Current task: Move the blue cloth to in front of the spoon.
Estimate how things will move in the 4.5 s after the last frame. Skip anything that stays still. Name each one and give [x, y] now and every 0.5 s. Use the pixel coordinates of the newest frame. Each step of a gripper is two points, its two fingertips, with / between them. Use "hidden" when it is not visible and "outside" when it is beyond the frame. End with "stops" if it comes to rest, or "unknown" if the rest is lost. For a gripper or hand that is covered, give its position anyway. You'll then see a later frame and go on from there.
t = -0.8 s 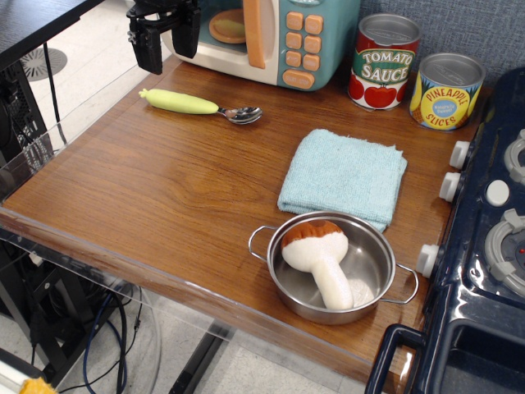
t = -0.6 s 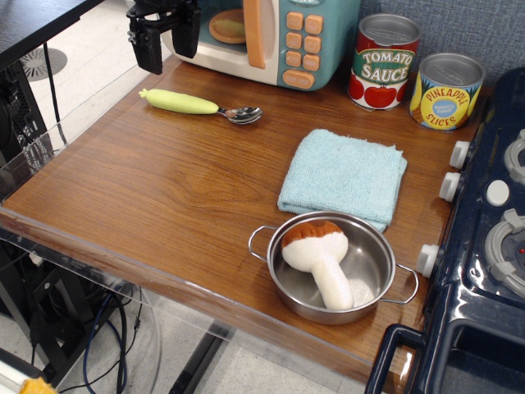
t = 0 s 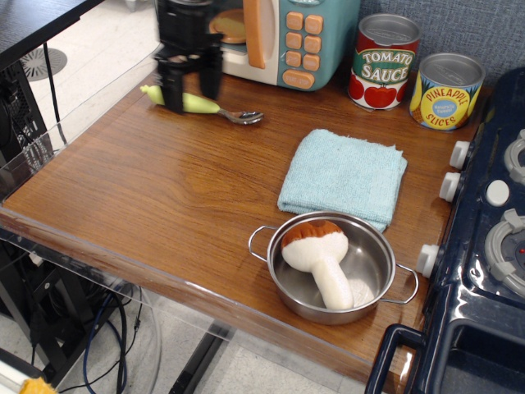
light blue folded cloth: [344, 178] [344, 178] [344, 178] [344, 178] [339, 176] [299, 169] [227, 160] [164, 157] [142, 157] [137, 157]
black robot gripper: [175, 112]/[211, 98] [225, 124]/[267, 111] [271, 154]/[317, 142] [316, 183]/[367, 173] [319, 188]/[369, 179] [279, 178]/[327, 168] [208, 168]/[253, 155] [145, 162]/[188, 148] [120, 152]/[160, 135] [116, 149]/[154, 130]

